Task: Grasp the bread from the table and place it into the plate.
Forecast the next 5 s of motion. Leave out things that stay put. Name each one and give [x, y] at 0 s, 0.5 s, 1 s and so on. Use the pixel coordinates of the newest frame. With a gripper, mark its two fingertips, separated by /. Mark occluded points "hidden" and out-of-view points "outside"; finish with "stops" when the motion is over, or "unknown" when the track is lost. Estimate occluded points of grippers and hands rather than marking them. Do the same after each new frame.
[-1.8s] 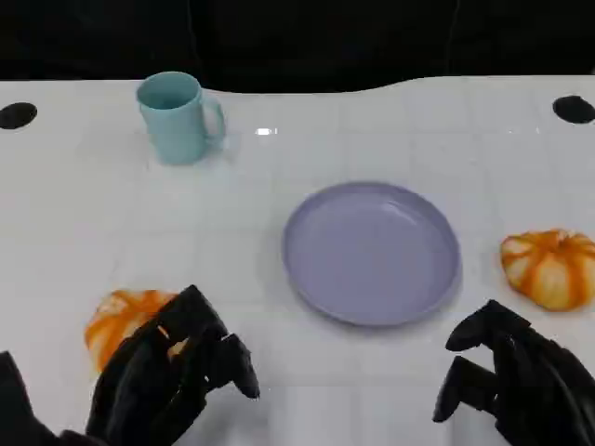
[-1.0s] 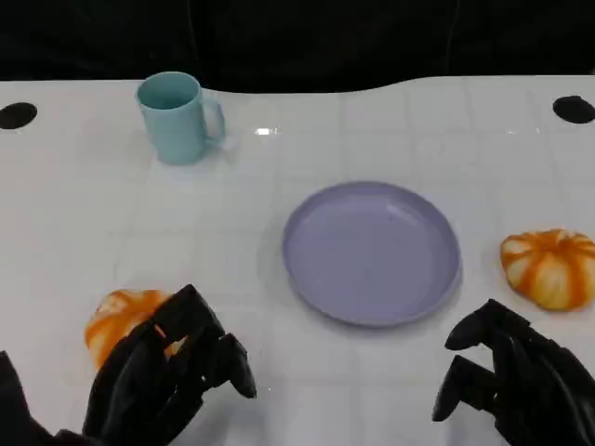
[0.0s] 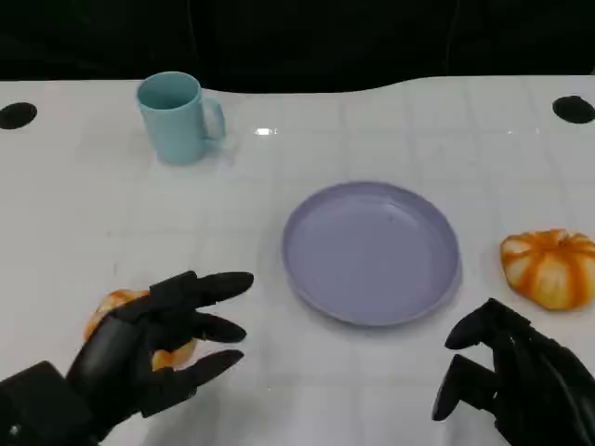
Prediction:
orange-striped bread roll: [142, 333] [142, 333] [142, 333] [142, 333] [142, 333] [146, 333] [147, 328] [147, 321] [168, 283] [188, 246] [234, 218]
left gripper: [243, 354]/[252, 279] [217, 370]/[232, 272] [188, 386]/[210, 271] [167, 387]/[192, 287] [149, 379]/[181, 294] [134, 372]/[174, 296] [128, 365]/[174, 298] [126, 355]/[175, 300] [147, 317]/[194, 268] [167, 280]/[213, 237] [214, 251]/[258, 210]

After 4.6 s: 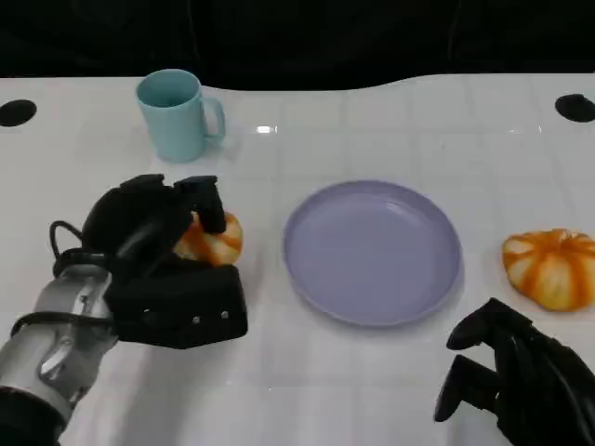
orange-striped bread roll: [192, 239] [245, 213] [298, 187] [344, 181] [363, 212] [369, 231] [360, 242] [352, 253] [345, 261] stops
left gripper: [171, 272]/[217, 230] [225, 246]/[269, 205] [279, 219]/[321, 180] [324, 212]/[367, 176] [342, 241]/[388, 205] [351, 260]/[408, 209] [347, 260]/[395, 190] [344, 260]/[382, 171] [336, 263]/[363, 165] [309, 282]/[325, 212] [278, 319]/[281, 267]

